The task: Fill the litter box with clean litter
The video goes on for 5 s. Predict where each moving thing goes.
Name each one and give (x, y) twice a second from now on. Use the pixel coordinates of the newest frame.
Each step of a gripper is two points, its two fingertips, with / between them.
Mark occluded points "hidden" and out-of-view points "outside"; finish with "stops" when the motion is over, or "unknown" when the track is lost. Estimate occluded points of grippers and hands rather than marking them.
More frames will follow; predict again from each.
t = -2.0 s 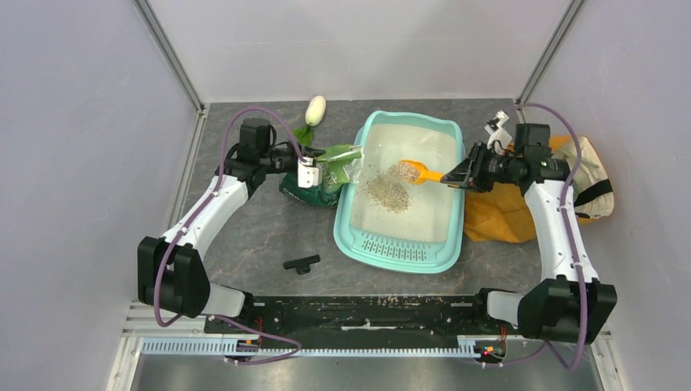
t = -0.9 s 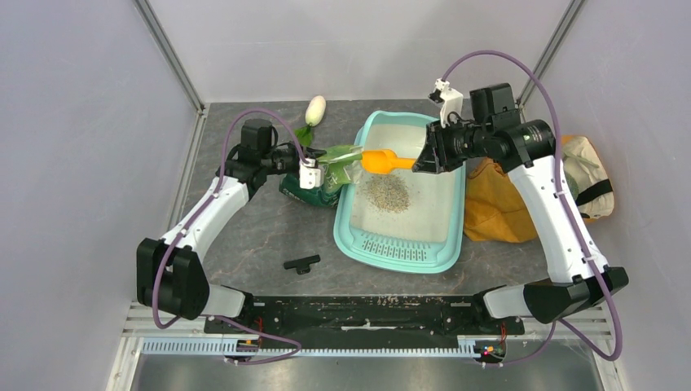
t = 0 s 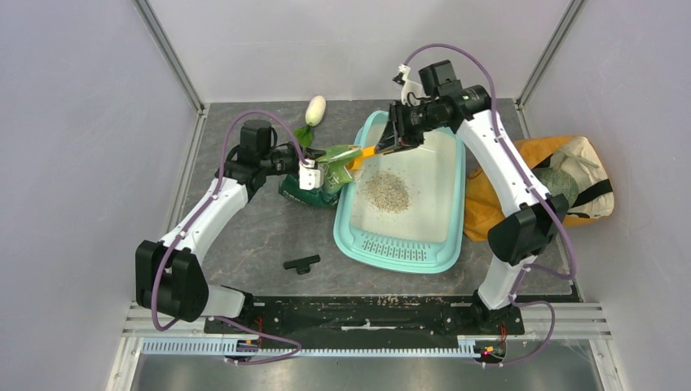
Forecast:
orange plastic scoop: (362, 158) (346, 163) (341, 170) (333, 176) (324, 176) (328, 173) (343, 166) (362, 162) (383, 165) (395, 171) (408, 177)
robot's right gripper: (378, 150)/(383, 151) (359, 156)/(365, 155) (350, 165)/(356, 164) (341, 173)/(347, 173) (333, 174)/(337, 176) (332, 168)/(335, 171) (357, 166)/(359, 169) (381, 166)/(382, 169) (404, 171)/(405, 175) (424, 176)/(425, 180) (438, 182)/(439, 185)

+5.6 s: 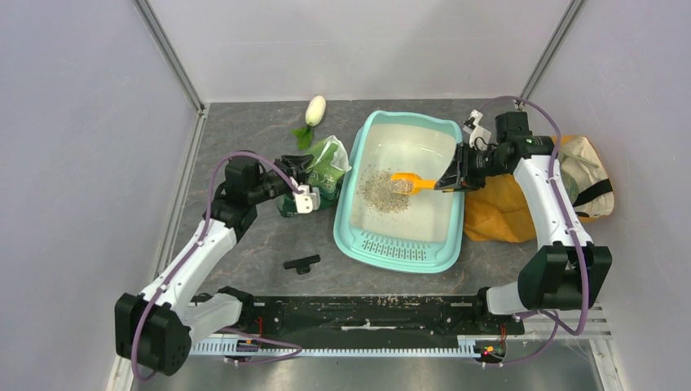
orange plastic scoop: (423, 184) (421, 180) (419, 177) (415, 173) (404, 171) (395, 175) (397, 174) (400, 177) (401, 177) (400, 175) (397, 168)
robot's left gripper: (314, 157)/(315, 164) (311, 153)/(313, 179) (306, 147)/(309, 177) (319, 140)/(322, 174) (405, 175)/(397, 198) (409, 174)/(406, 188) (411, 177)/(410, 184) (407, 174)/(407, 182) (408, 175)/(408, 182) (409, 174)/(410, 181) (349, 123)/(357, 154)
robot's right gripper: (437, 187)/(441, 189) (432, 183)/(438, 184) (436, 178)/(442, 177) (431, 174)/(437, 173) (428, 175)/(433, 174) (423, 184)/(427, 183) (413, 176)/(421, 177) (410, 175)/(422, 178) (412, 177)/(418, 180) (412, 177)/(417, 178) (423, 167)/(427, 168)

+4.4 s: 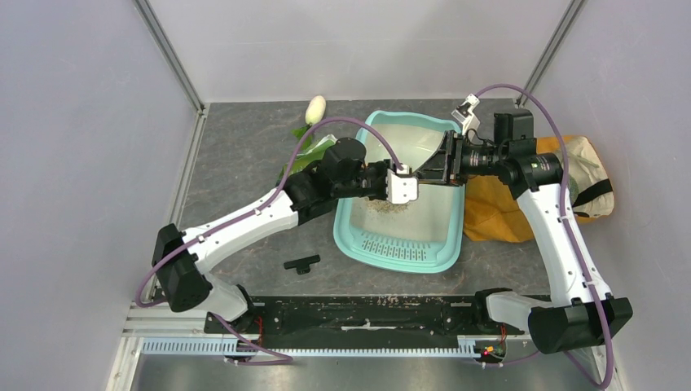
orange plastic scoop: (401, 177) (398, 170) (394, 154) (385, 142) (361, 152) (344, 164) (329, 171) hidden hidden (329, 175) (355, 173)
robot's left gripper: (409, 174)/(409, 181) (383, 149)/(387, 180) (312, 118)/(324, 150) (312, 139)/(317, 153) (309, 159)/(309, 159) (306, 172)/(306, 172) (308, 169)/(308, 169) (310, 169)/(310, 169) (317, 165)/(317, 165) (324, 160)/(324, 160) (334, 158)/(334, 158)
robot's right gripper: (411, 176)/(417, 179) (420, 173)/(423, 175) (423, 143)/(427, 145) (407, 140)/(411, 141) (380, 150)/(385, 149) (353, 162)/(359, 161) (332, 178)/(338, 176) (321, 186)/(326, 184) (316, 185)/(319, 186) (344, 170)/(346, 172) (368, 173)/(370, 175)

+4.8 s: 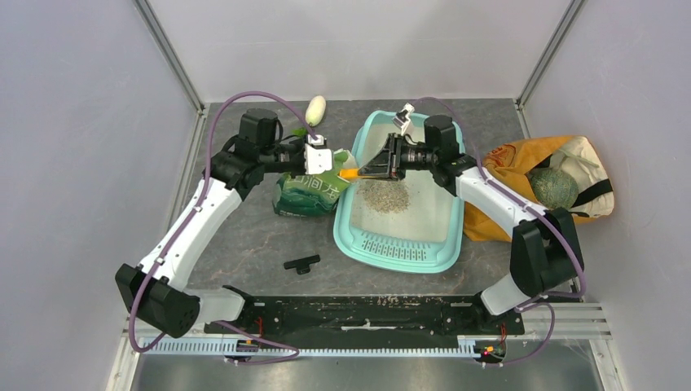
orange plastic scoop: (345, 174) (371, 171) (382, 171) (399, 168) (424, 163) (431, 169) (427, 166) (412, 157) (402, 123) (384, 146) (380, 159)
robot's left gripper: (331, 158)/(331, 158) (335, 159)/(335, 159) (336, 158)/(336, 158) (337, 158)/(337, 158) (334, 158)/(334, 158) (328, 161)/(328, 161) (320, 154)/(322, 164) (313, 146)/(319, 174) (320, 115)/(329, 147) (389, 155)/(387, 181) (392, 158)/(392, 170)
robot's right gripper: (360, 173)/(362, 175) (382, 171)/(384, 173) (400, 174)/(402, 177) (425, 171)/(426, 174) (445, 163)/(448, 165) (443, 171)/(449, 169) (437, 170)/(444, 167) (425, 159)/(431, 157) (430, 127)/(433, 128) (408, 151)/(410, 151) (401, 165)/(403, 164)

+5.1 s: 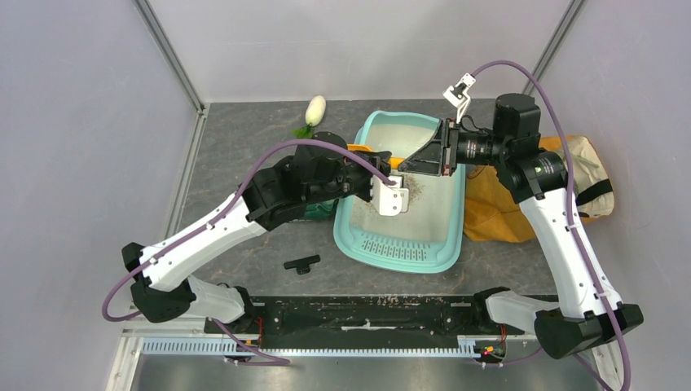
orange plastic scoop: (381, 160) (281, 119) (224, 178) (229, 207) (233, 216) stops
green litter bag: (314, 186) (314, 186) (314, 186) (314, 186) (314, 186) (314, 185) (312, 184) (310, 183) (298, 192) (288, 199) (289, 198)
robot's left gripper: (391, 160)/(391, 165) (319, 108)/(322, 113) (225, 162)/(230, 164) (236, 203)/(241, 205) (233, 195)/(250, 201) (283, 145)/(295, 175) (307, 141)/(316, 171) (296, 153)/(296, 153) (268, 163)/(268, 163) stops
robot's right gripper: (400, 166)/(402, 165) (396, 140)/(404, 136) (392, 147)/(402, 139) (390, 153)/(401, 147) (386, 150)/(396, 149) (357, 154)/(372, 154) (342, 162)/(357, 158) (345, 155)/(345, 155) (339, 155)/(353, 148) (340, 185)/(344, 164) (333, 185)/(329, 166)

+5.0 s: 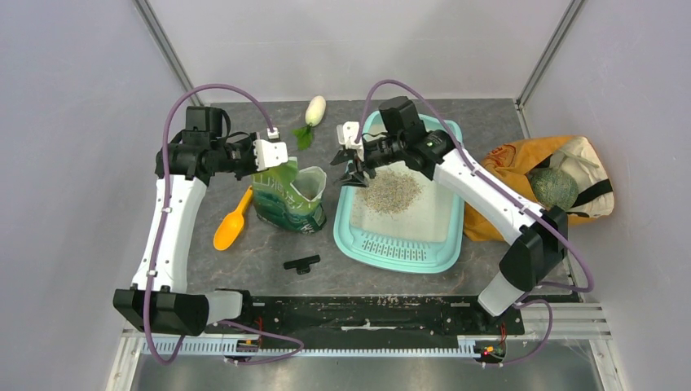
robot's left gripper: (270, 160)/(270, 160) (272, 159)/(272, 159) (267, 157)/(267, 157) (259, 158)/(259, 158) (261, 161)/(261, 161) (260, 159)/(260, 159) (261, 180)/(261, 180) (262, 179)/(262, 179) (261, 173)/(261, 173) (263, 193)/(263, 193) (262, 169)/(262, 169)
robot's right gripper: (334, 184)/(331, 165) (322, 199)/(322, 199) (328, 178)/(328, 178) (342, 181)/(347, 154) (322, 172)/(328, 150) (315, 181)/(314, 163) (319, 168)/(319, 168) (322, 188)/(324, 165) (307, 179)/(307, 161) (305, 173)/(305, 173) (300, 183)/(303, 161)

